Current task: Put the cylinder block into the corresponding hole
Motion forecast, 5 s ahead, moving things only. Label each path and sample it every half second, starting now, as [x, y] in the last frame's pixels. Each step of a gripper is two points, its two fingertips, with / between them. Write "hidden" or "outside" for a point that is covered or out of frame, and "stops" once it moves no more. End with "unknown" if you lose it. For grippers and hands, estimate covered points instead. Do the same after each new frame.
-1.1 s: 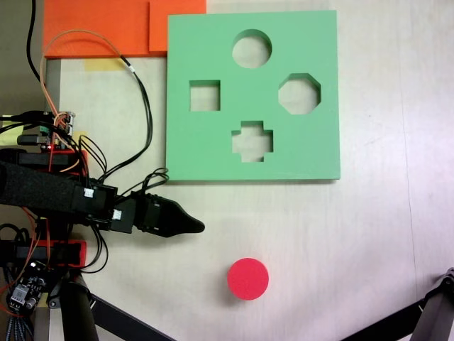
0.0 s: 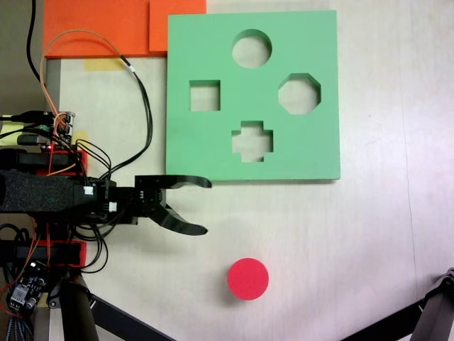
red cylinder block: [248, 278] [248, 278] [248, 278] [248, 280] [251, 286] [267, 258] [269, 110] [256, 57] [250, 36] [251, 39] [250, 44]
gripper: [210, 228]/[210, 196] [225, 261]/[231, 215] [220, 292]/[235, 248] [243, 311]/[260, 269] [254, 315]/[269, 280] [276, 285]/[284, 247] [294, 121]/[275, 88] [286, 55]/[260, 29] [279, 44]/[252, 21] [286, 50]/[260, 27] [274, 51]/[241, 23]

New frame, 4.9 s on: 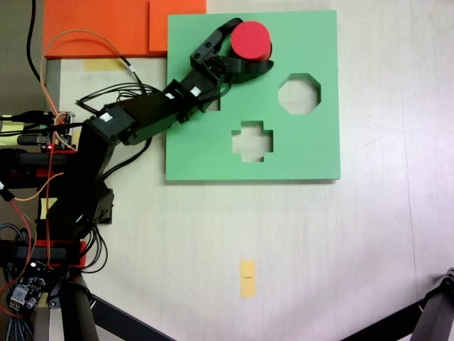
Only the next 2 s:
gripper: [279, 56]/[247, 29] [250, 93]/[229, 74] [231, 223]/[213, 217] [209, 208]/[194, 210] [204, 209]/[188, 211]

